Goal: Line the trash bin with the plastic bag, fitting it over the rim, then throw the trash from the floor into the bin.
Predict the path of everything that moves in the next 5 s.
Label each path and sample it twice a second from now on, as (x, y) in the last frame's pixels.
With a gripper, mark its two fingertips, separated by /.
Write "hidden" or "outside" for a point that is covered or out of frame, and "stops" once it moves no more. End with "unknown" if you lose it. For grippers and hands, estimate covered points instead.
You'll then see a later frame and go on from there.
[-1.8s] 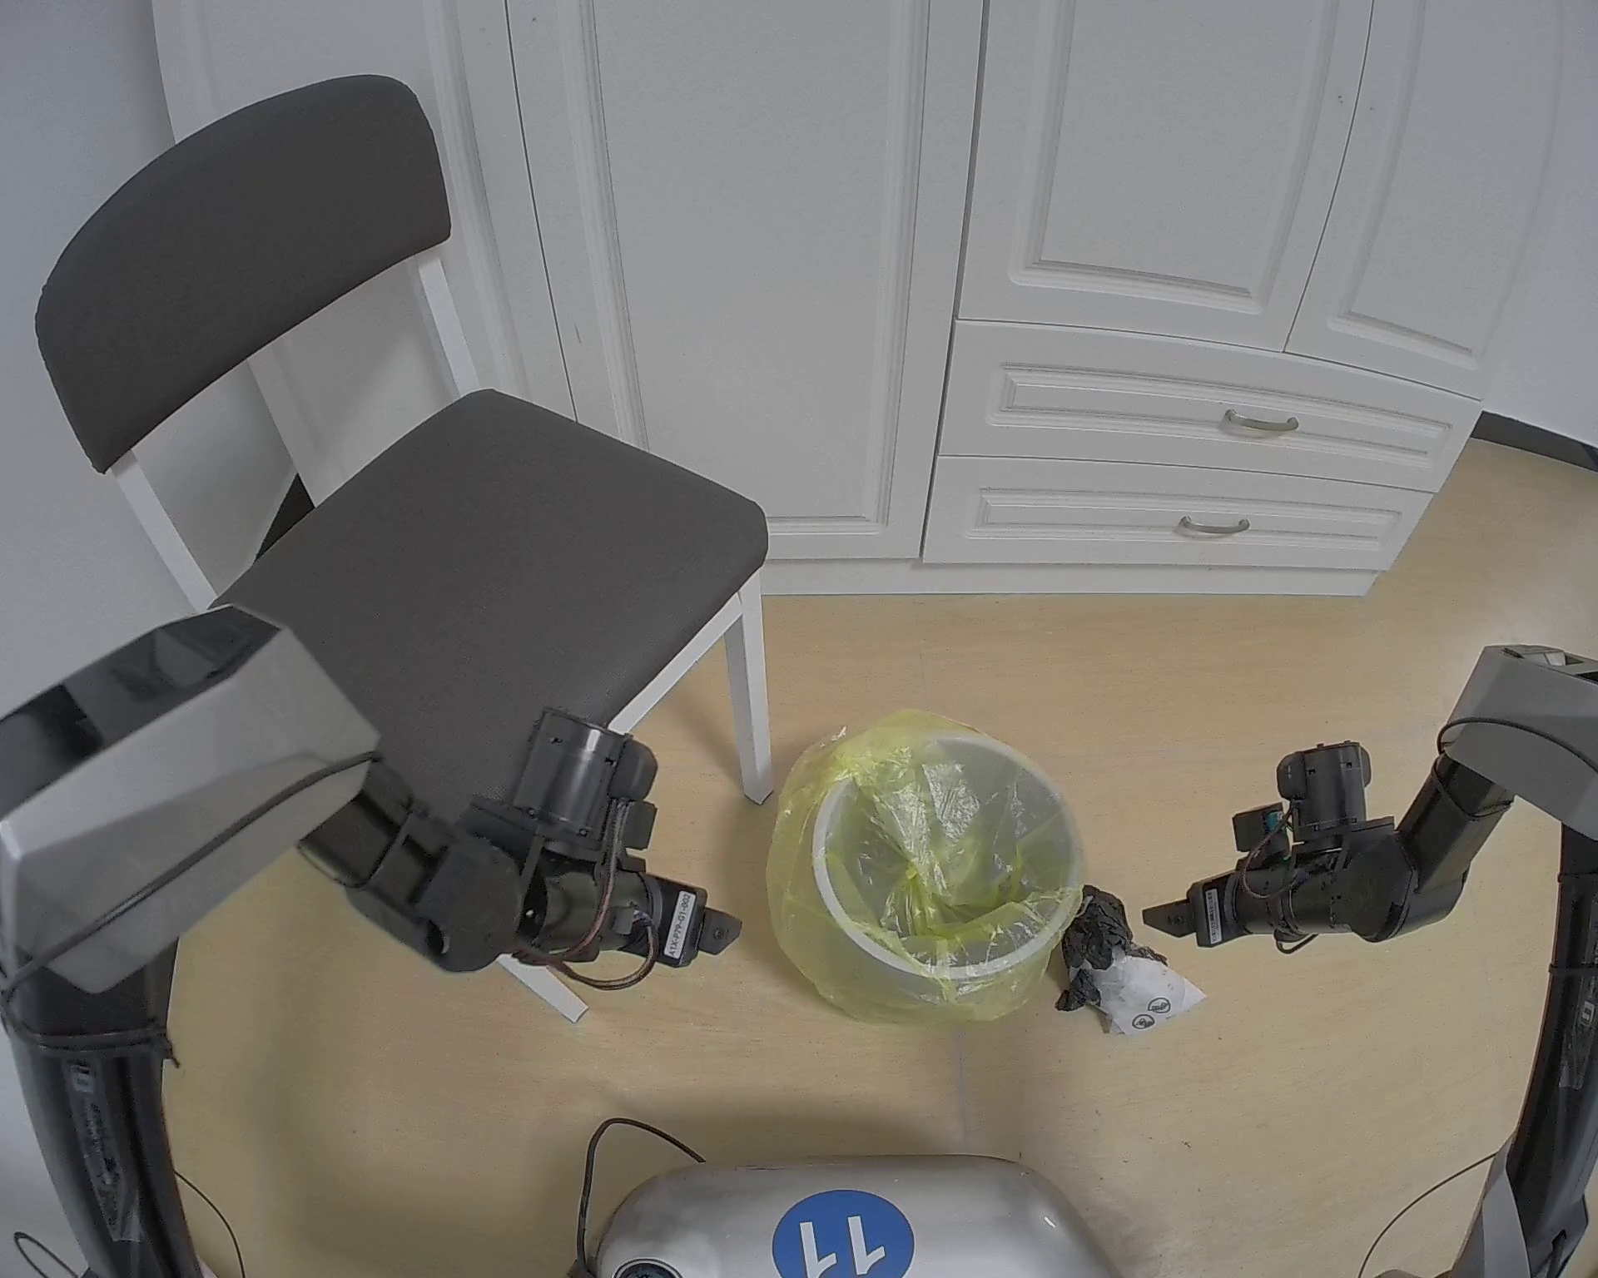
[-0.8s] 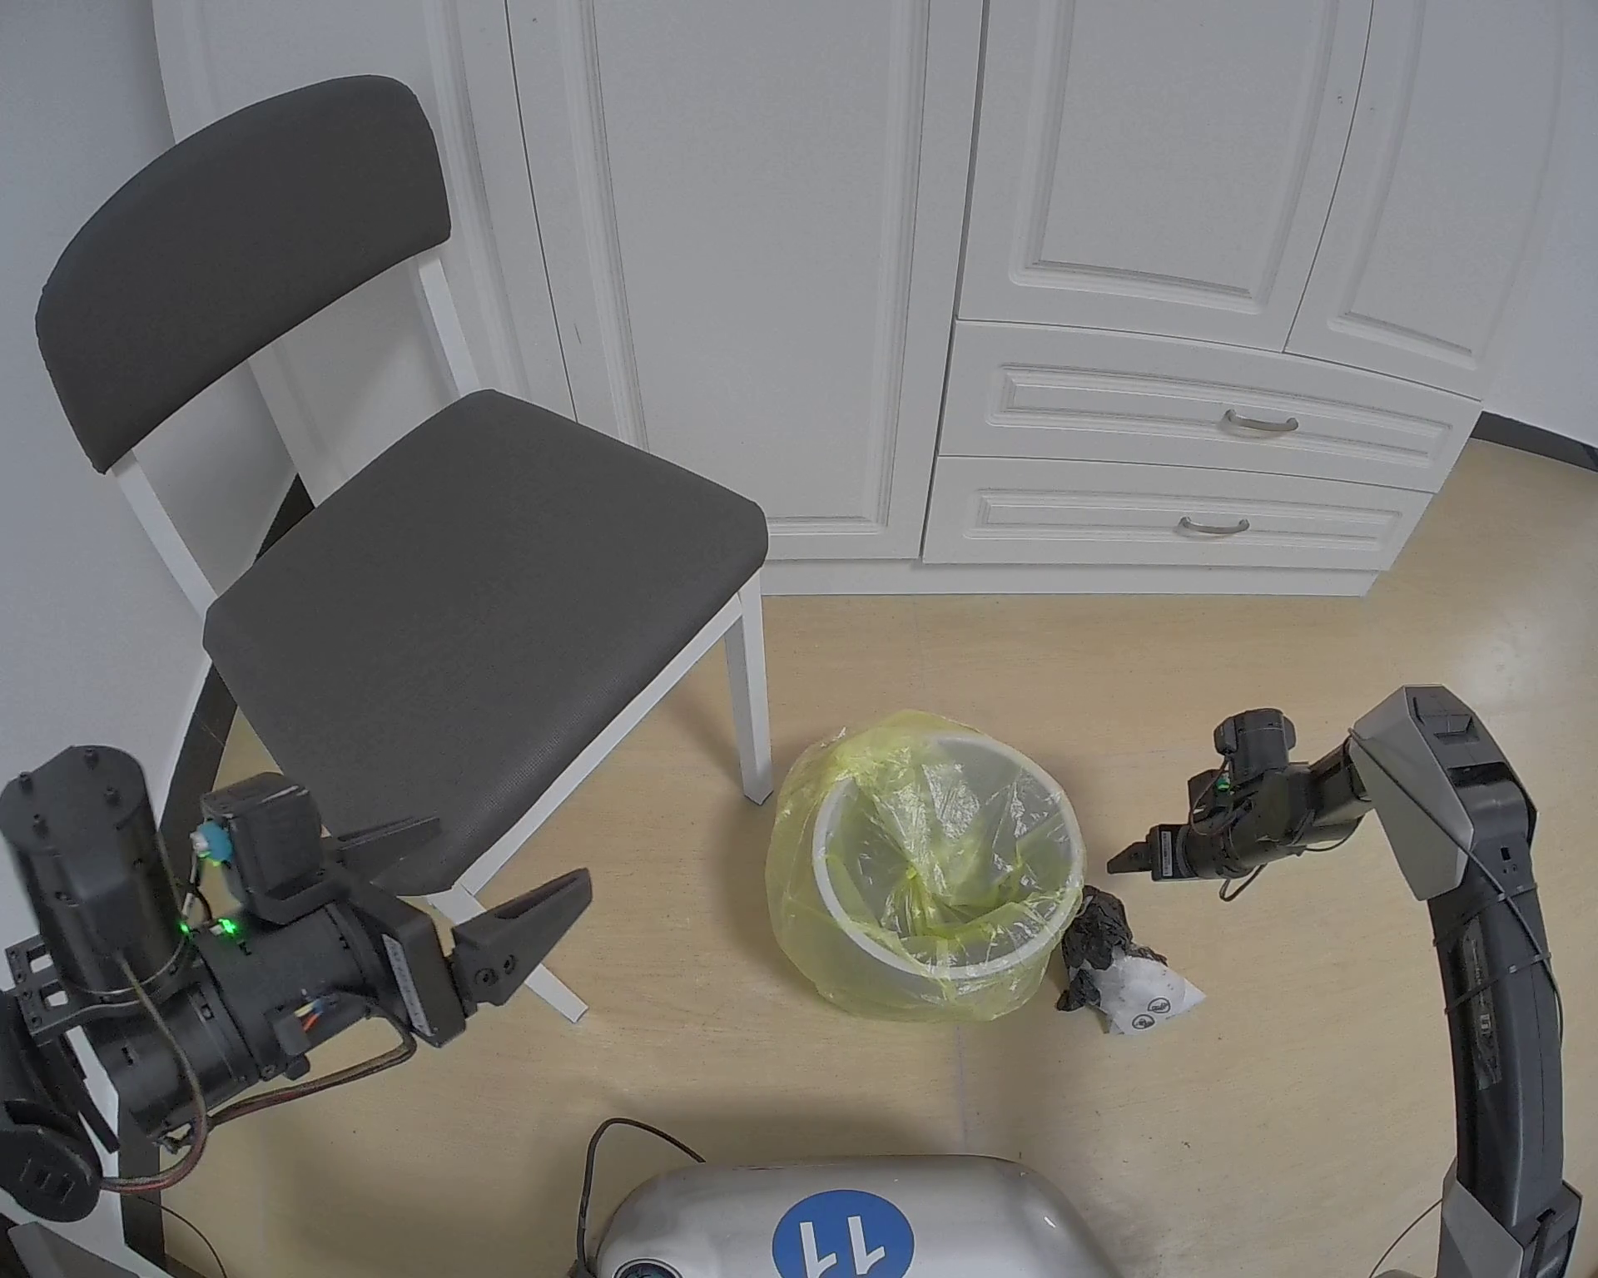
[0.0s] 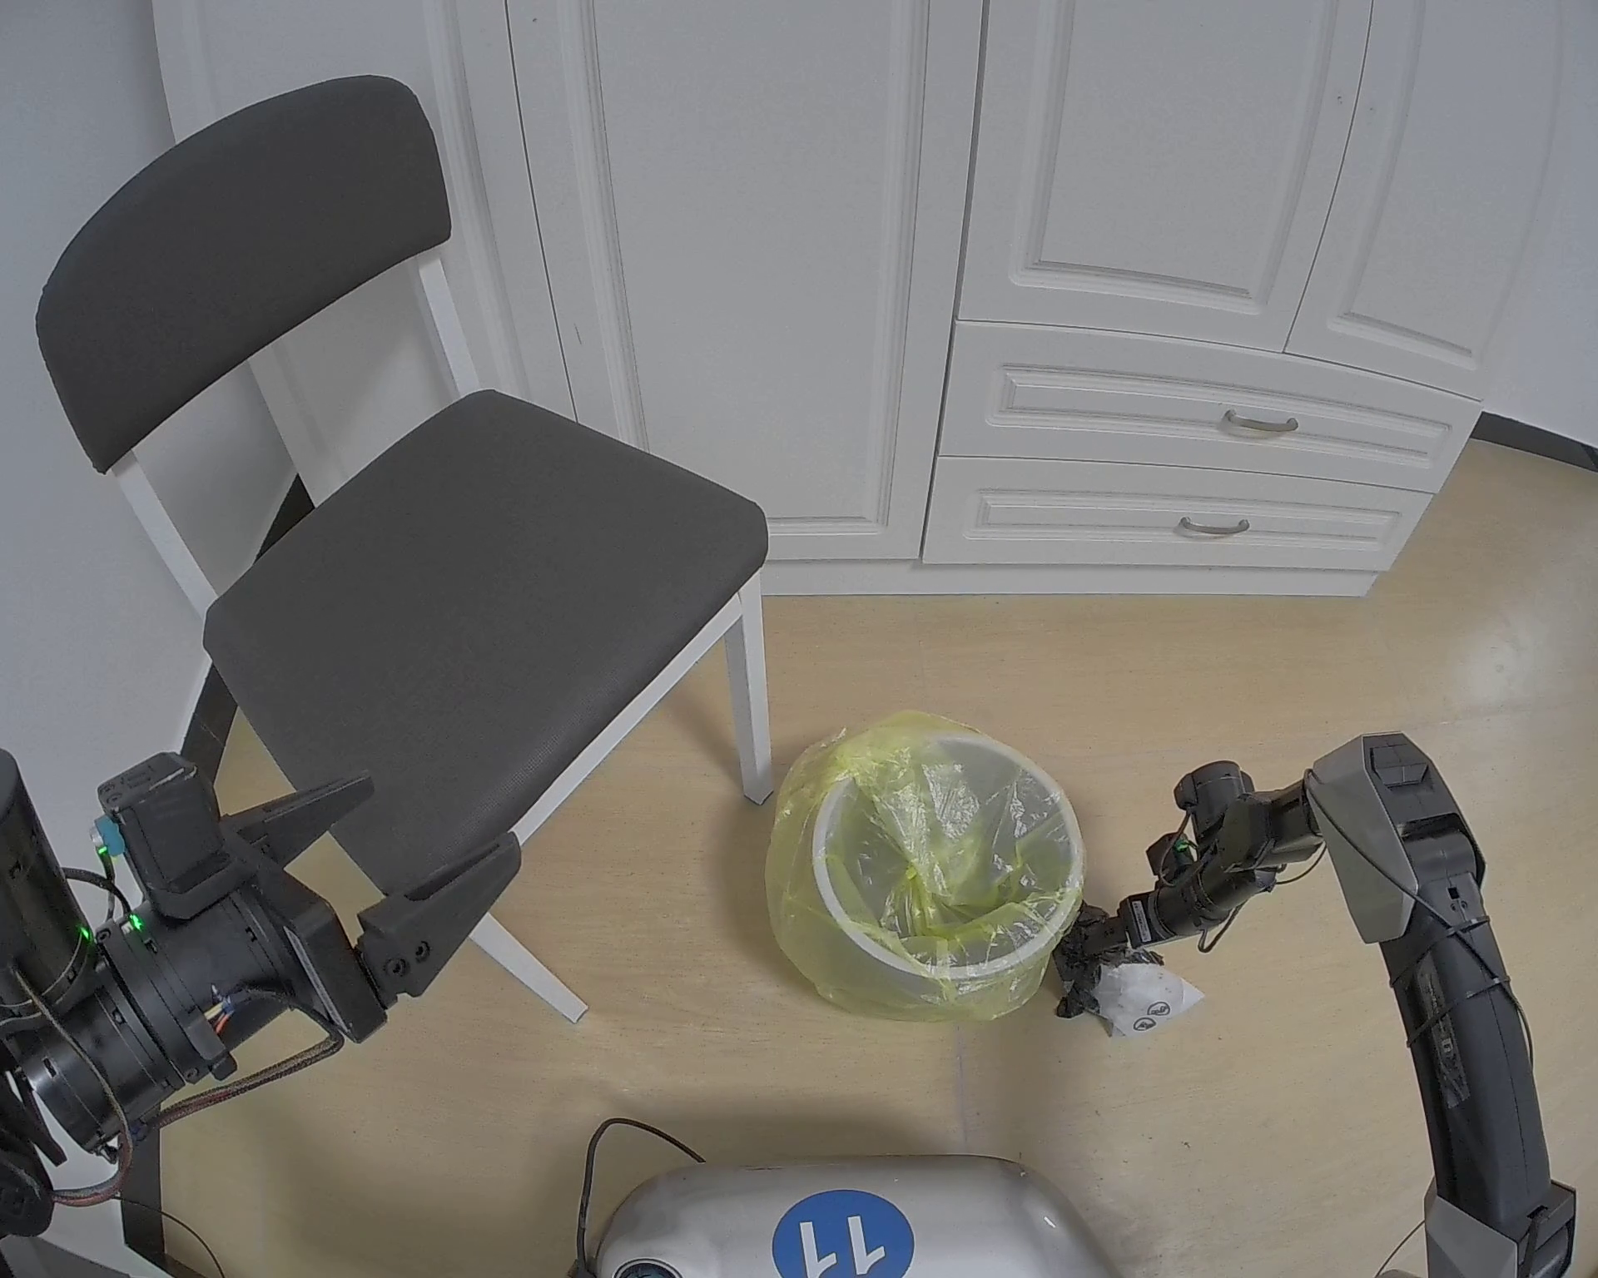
crumpled black and white trash: (1121, 973) (1121, 973) (1121, 973) (1123, 971) (1131, 957) (1131, 897) (1150, 815) (1167, 788) (1172, 795) (1179, 758) (1142, 719)
robot's left gripper: (372, 793)/(511, 853) (367, 791)/(507, 857) (370, 795)/(511, 861) (372, 796)/(512, 861) (376, 807)/(516, 873) (376, 815)/(517, 886) (382, 825)/(524, 899) (385, 834)/(527, 908) (396, 838)/(539, 916) (376, 819)/(521, 912) (318, 771)/(461, 854)
robot's right gripper: (1090, 952)/(1158, 936) (1076, 934)/(1137, 919) (1069, 952)/(1133, 920) (1093, 947)/(1105, 940) (1108, 939)/(1112, 938) (1133, 892)/(1136, 892) (1164, 794)/(1167, 795) (1209, 765)/(1212, 767) (1198, 781)/(1201, 783) (1202, 758)/(1206, 759) (1187, 697)/(1192, 698)

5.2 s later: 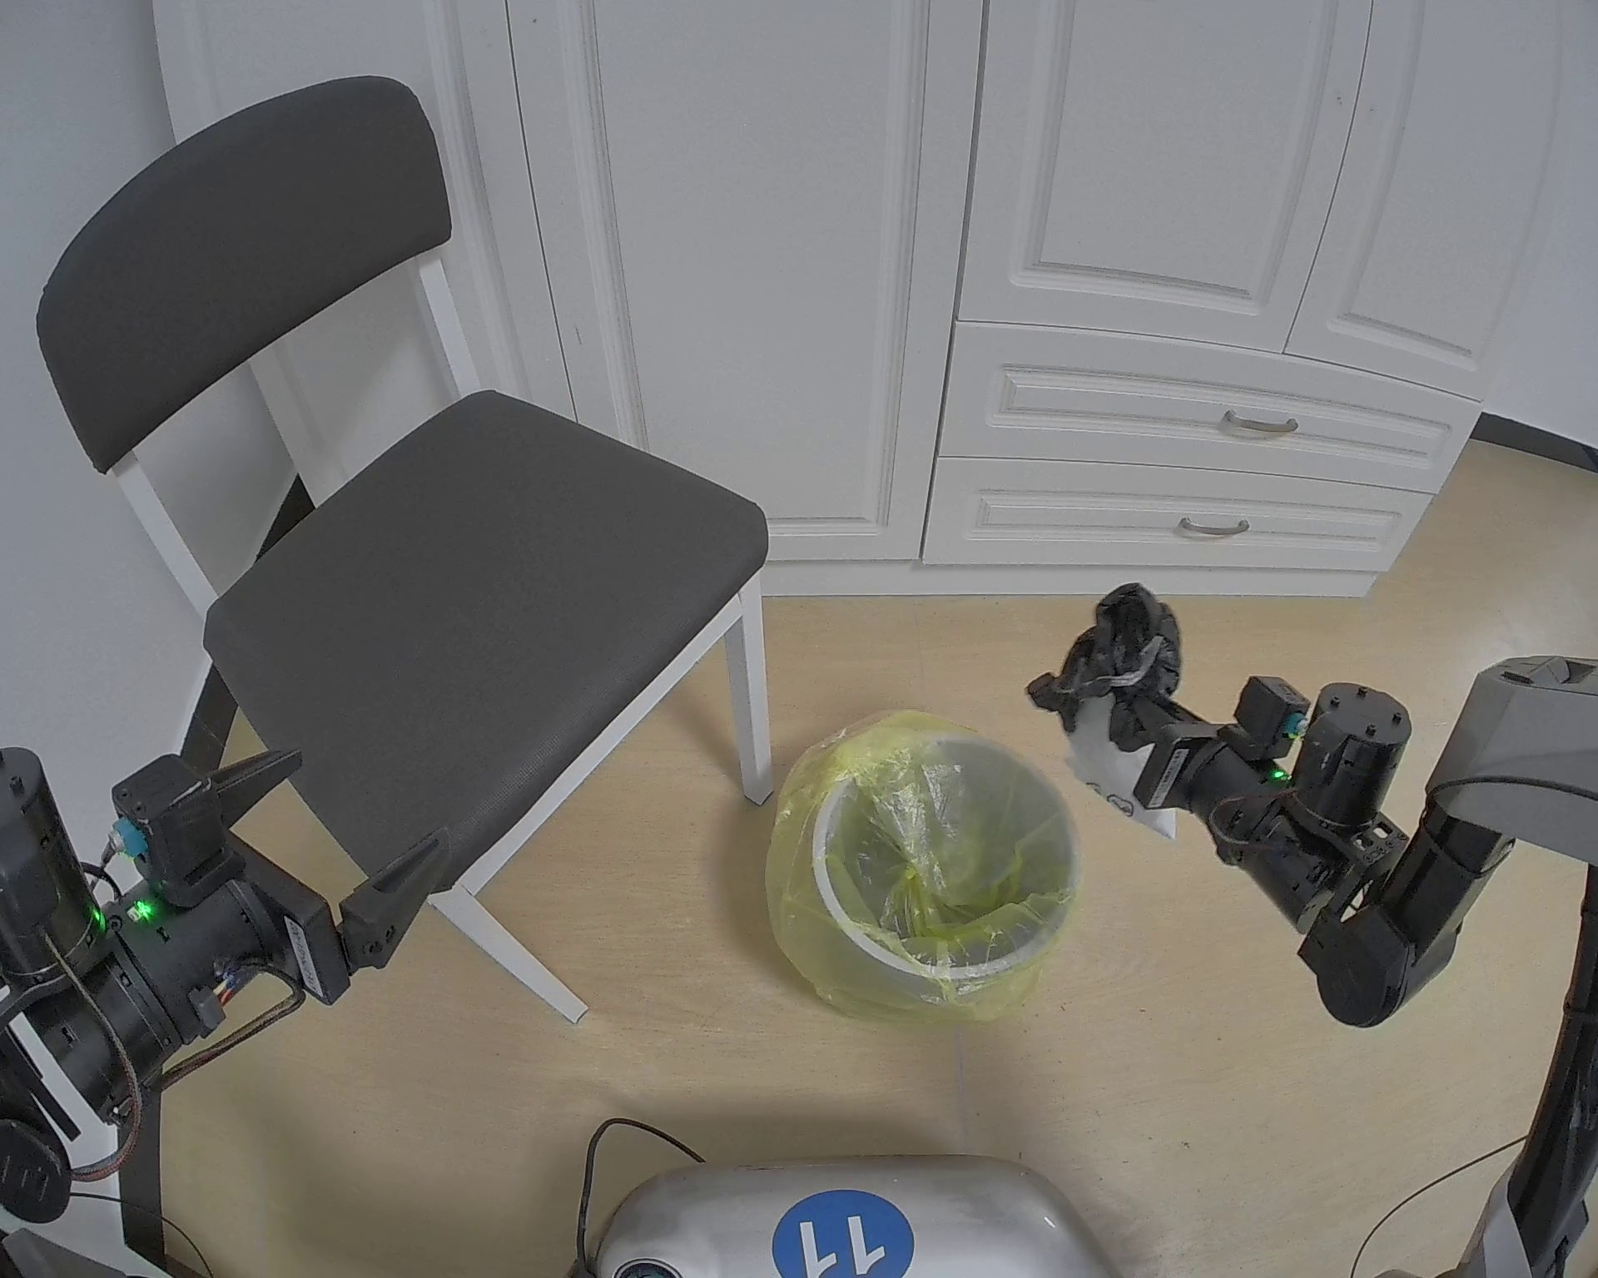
crumpled black and white trash: (1116, 706) (977, 788) (939, 870) (929, 860) (919, 826) (911, 846) (914, 894) (914, 856) (918, 850) (924, 851) (920, 874)
white trash bin: (941, 859) (941, 859) (945, 873) (929, 881) (906, 886) stops
yellow plastic bag: (924, 869) (924, 869) (928, 879) (904, 890) (874, 901) stops
robot's right gripper: (1142, 697)/(1147, 697) (991, 776)/(996, 777) (962, 857)/(966, 857) (952, 899)/(956, 900) (938, 811)/(942, 811) (928, 833)/(932, 833) (953, 894)/(957, 893) (938, 837)/(942, 837) (944, 866)/(949, 866) (944, 842)/(949, 842) (940, 865)/(945, 865)

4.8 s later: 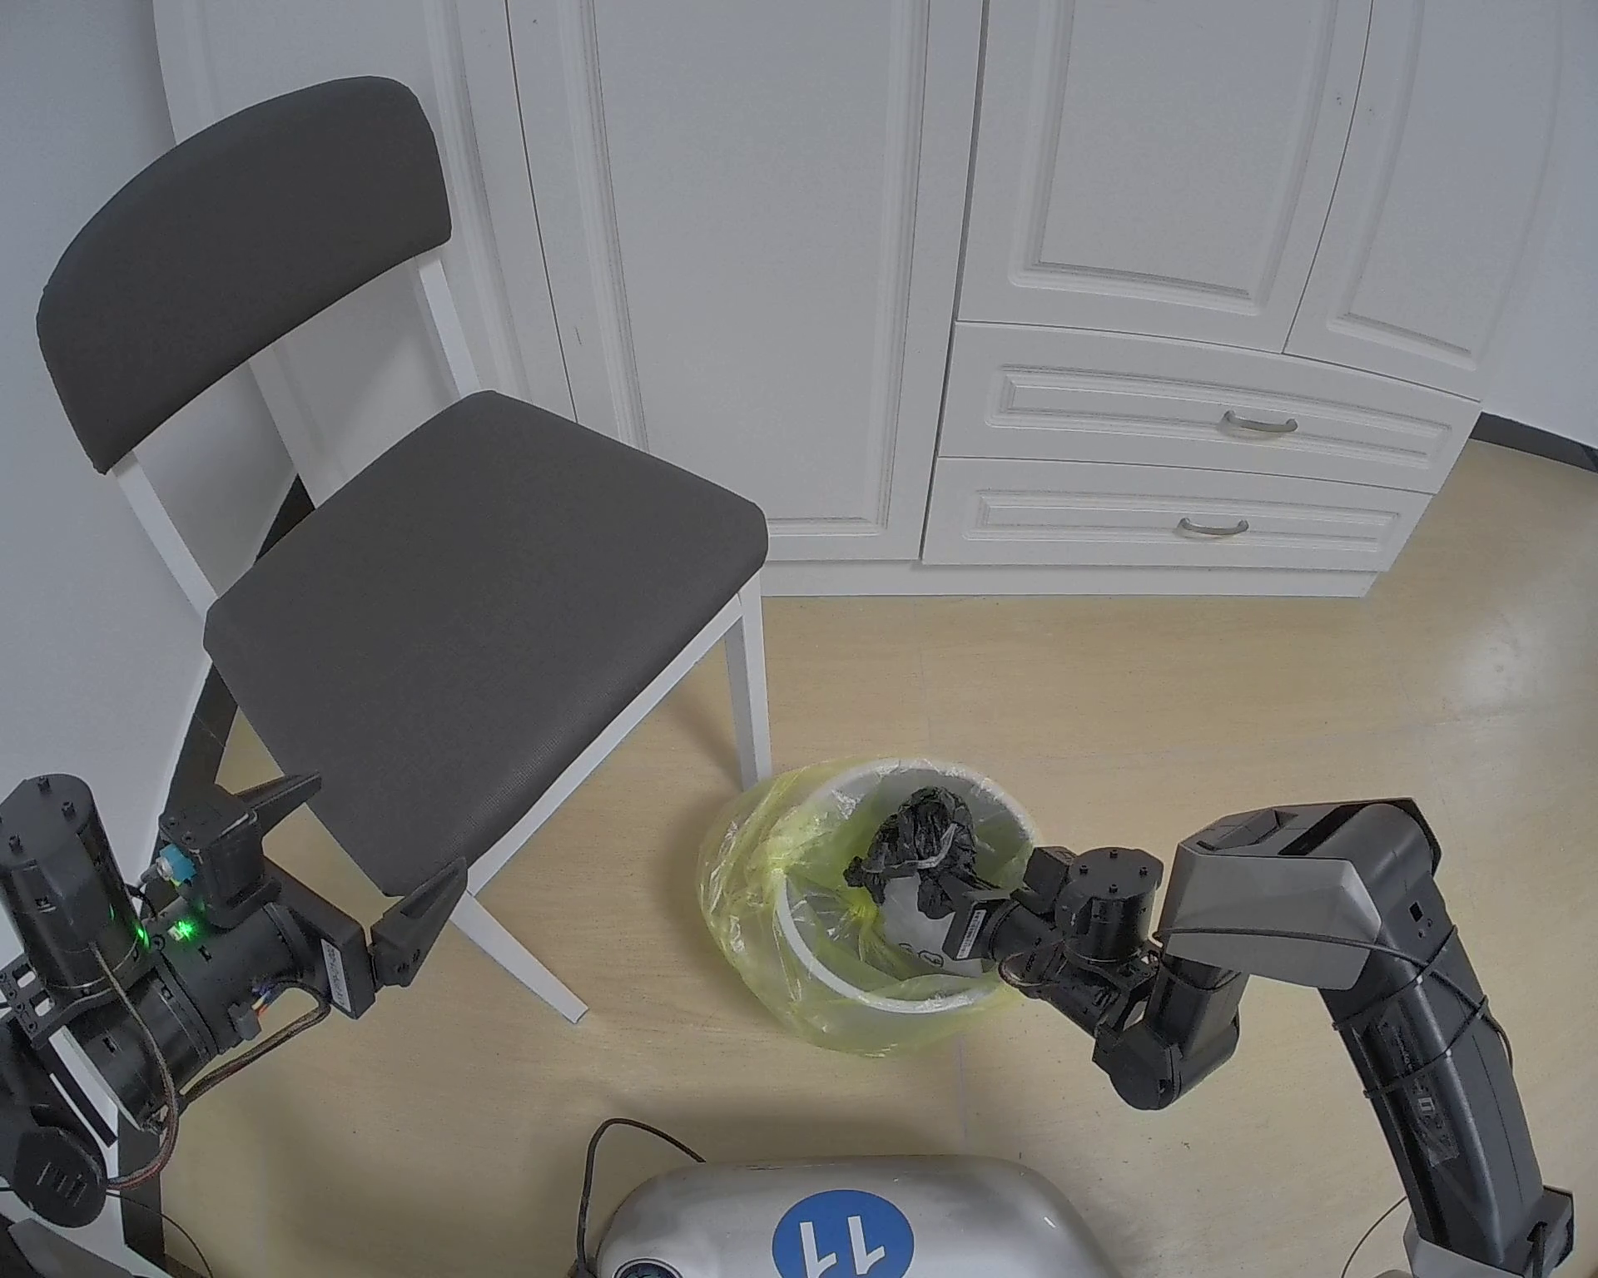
robot's left gripper: (320, 789)/(459, 873) (321, 788)/(460, 872) (320, 787)/(459, 872) (321, 787)/(460, 872) (322, 787)/(461, 872) (321, 784)/(461, 869) (322, 787)/(461, 871) (308, 765)/(447, 845) (287, 745)/(424, 814) (227, 705)/(359, 752) (247, 670)/(373, 706)
robot's right gripper: (944, 874)/(949, 873) (938, 856)/(943, 856) (942, 867)/(946, 867) (938, 870)/(942, 870) (924, 867)/(954, 867) (897, 850)/(985, 851) (919, 832)/(1016, 819) (1036, 843)/(1137, 801) (1158, 806)/(1257, 771) (1245, 762)/(1335, 764) (1230, 792)/(1321, 796)

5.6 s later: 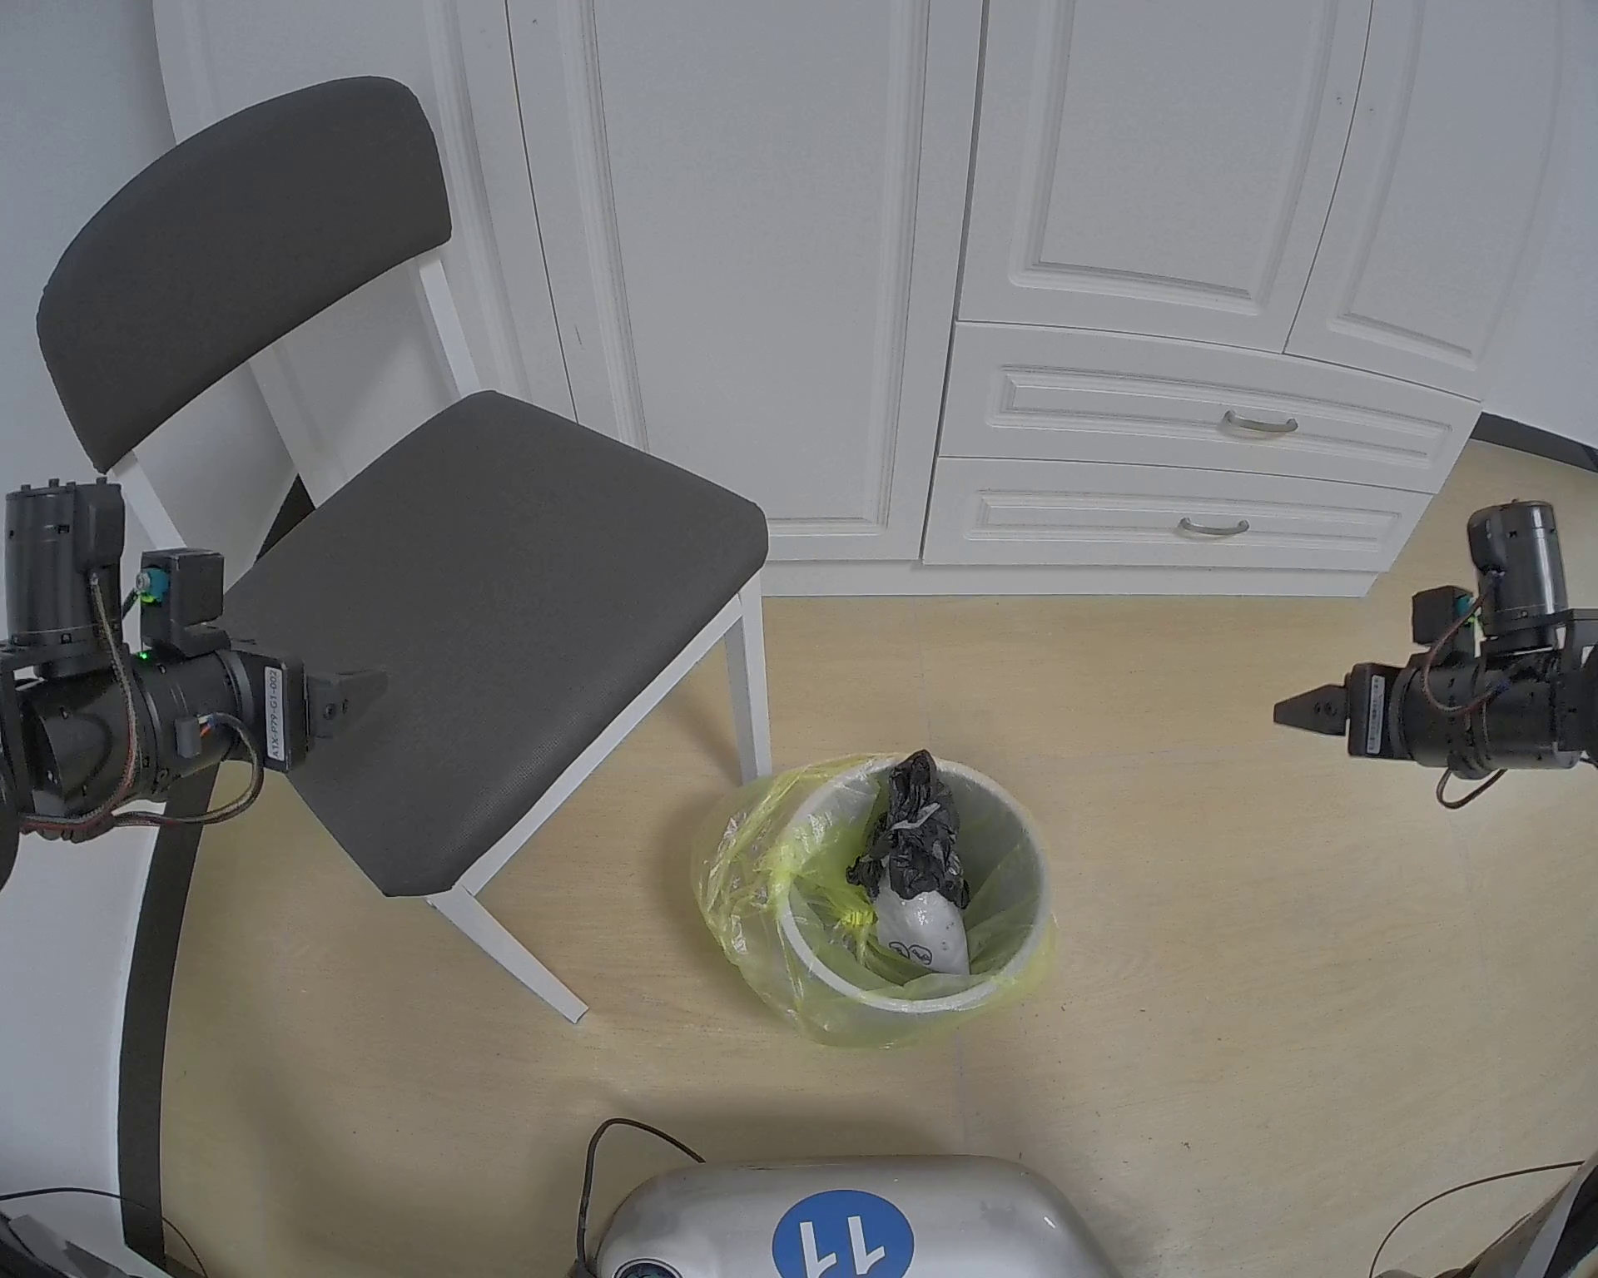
robot's left gripper: (255, 656)/(380, 682) (179, 559)/(305, 576) outside/(95, 401) outside outside outside outside outside outside outside/(40, 1026) (9, 1021)/(125, 1081)
robot's right gripper: (1281, 714)/(1377, 725) (1413, 614)/(1498, 637) outside outside outside outside outside outside outside outside outside

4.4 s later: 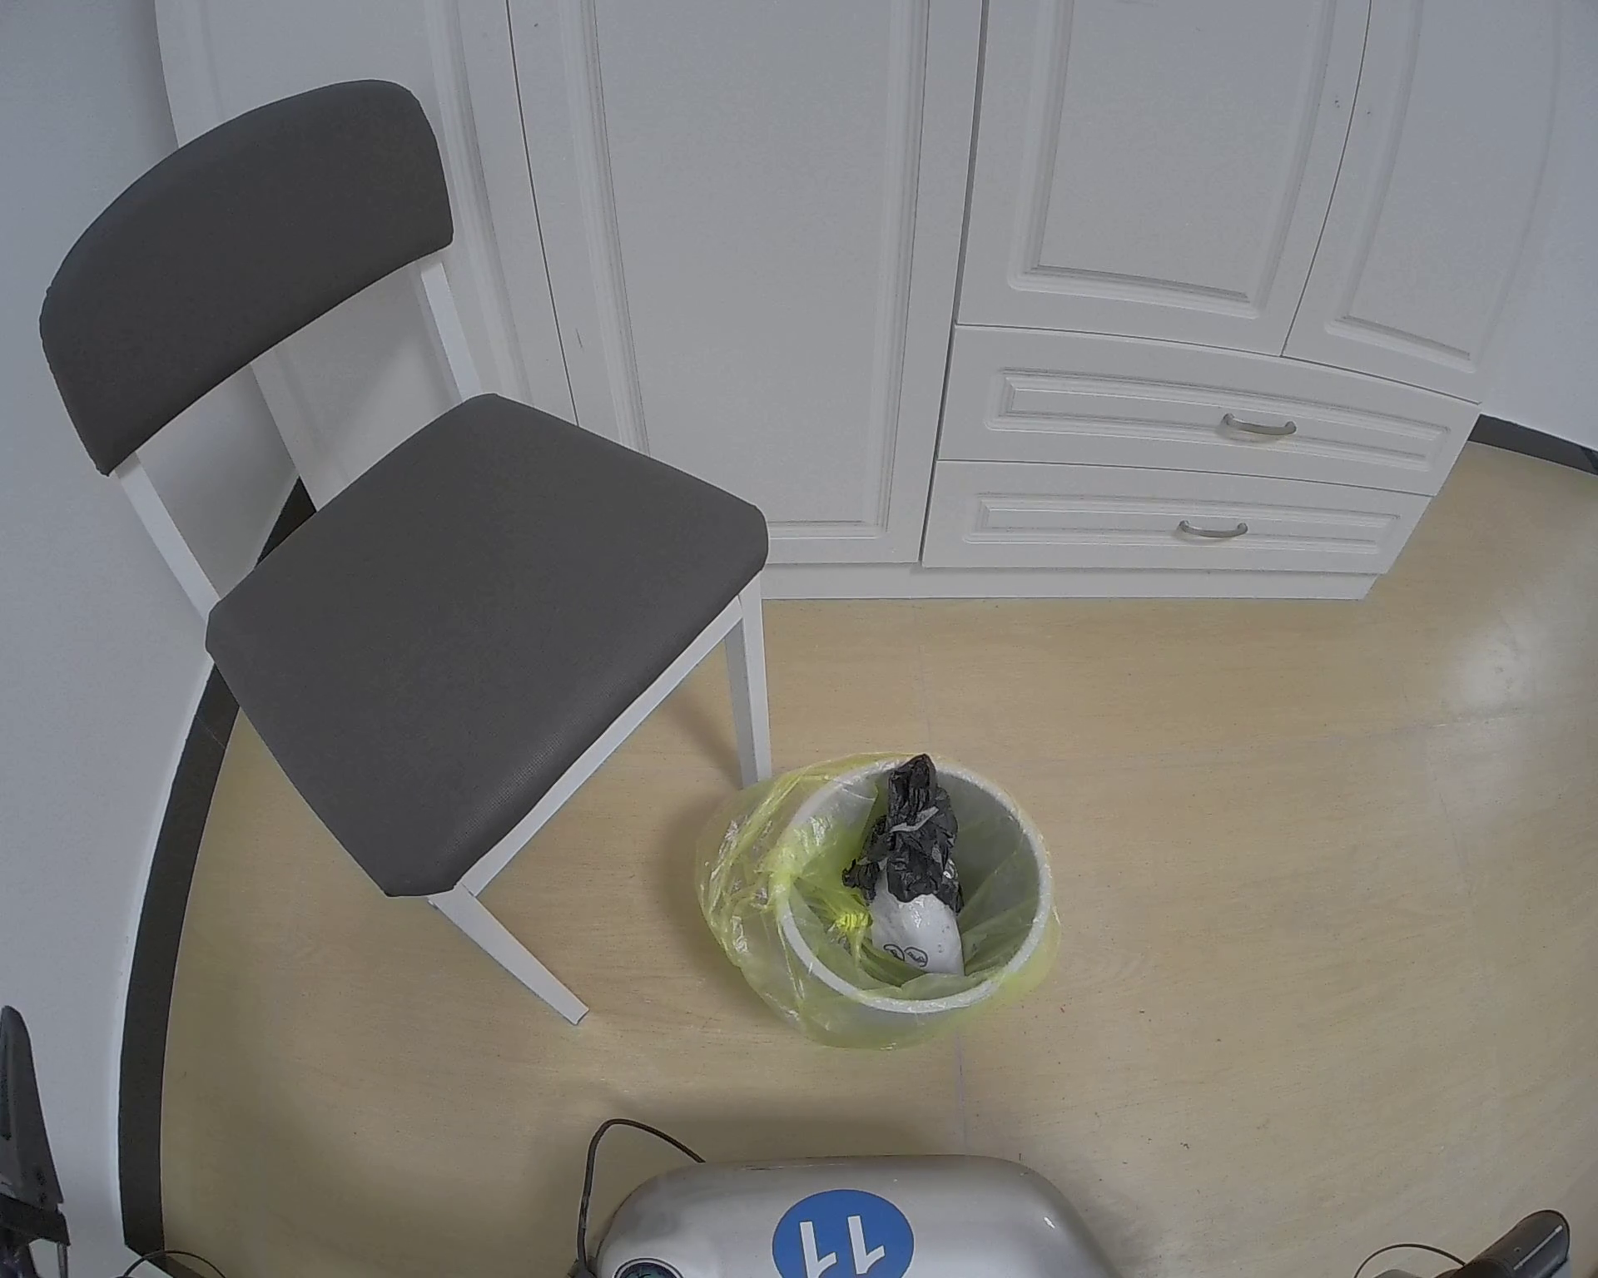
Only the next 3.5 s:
robot's left gripper: outside/(15, 1014) outside/(102, 1064) (46, 1056)/(166, 1116) (74, 1081)/(189, 1137) stops
robot's right gripper: outside outside outside (1573, 1002)/outside (1515, 1057)/outside (1505, 1068)/outside (1502, 1071)/(1596, 1006) (1489, 1085)/(1574, 1029)

